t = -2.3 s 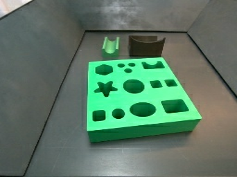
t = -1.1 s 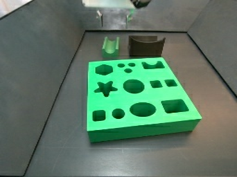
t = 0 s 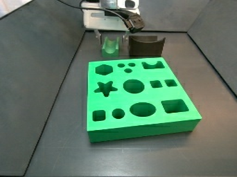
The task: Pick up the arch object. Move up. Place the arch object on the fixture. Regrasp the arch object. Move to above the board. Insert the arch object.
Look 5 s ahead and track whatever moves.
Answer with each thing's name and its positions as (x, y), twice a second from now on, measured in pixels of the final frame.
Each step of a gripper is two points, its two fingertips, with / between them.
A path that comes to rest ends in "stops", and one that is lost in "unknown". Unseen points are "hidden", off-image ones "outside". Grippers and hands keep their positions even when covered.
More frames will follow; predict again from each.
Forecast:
green arch block: (111, 47) (110, 47) (110, 46) (109, 45) (110, 33) (110, 21) (109, 7) (115, 1) (124, 0) (134, 0) (140, 0)
gripper: (123, 47)/(103, 45) (117, 47)/(108, 47) (115, 45)/(106, 45) (116, 44)/(107, 44) (117, 33)/(107, 33) (117, 22)/(107, 22) (117, 7)/(106, 7) outside outside outside (144, 1)/(133, 1)

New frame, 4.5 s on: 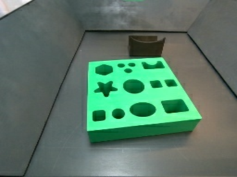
green arch block: (134, 0) (140, 0) (145, 0) (148, 4) (147, 20) (147, 34) (147, 38) stops
gripper: outside (144, 1)/(133, 1) (149, 2)/(138, 2) (152, 10)/(142, 10) (150, 29)/(140, 29) (150, 43)/(141, 43) (156, 44)/(136, 44) (160, 30)/(138, 30) (163, 16)/(139, 15) (169, 1)/outside (170, 2)/outside

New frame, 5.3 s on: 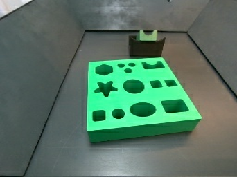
green arch block: (147, 40) (147, 40) (147, 40) (147, 40) (147, 40) hidden hidden hidden hidden (151, 10) hidden
gripper: (169, 2)/outside (167, 0)/outside outside outside (162, 6)/(137, 5) (158, 25)/(135, 25) (156, 38)/(135, 39) (151, 39)/(142, 39) (155, 24)/(144, 26) (159, 4)/(147, 6) outside

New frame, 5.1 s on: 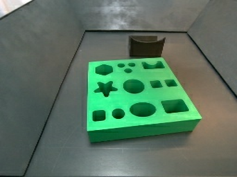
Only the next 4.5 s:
green arch block: hidden hidden hidden (128, 0) (128, 4) (146, 20) (152, 33) (157, 46) (157, 51) (155, 59)
gripper: outside outside outside outside outside (156, 15)/(140, 15) (162, 40)/(149, 41) (166, 44)/(153, 45) (165, 46)/(152, 47) (161, 57)/(149, 59)

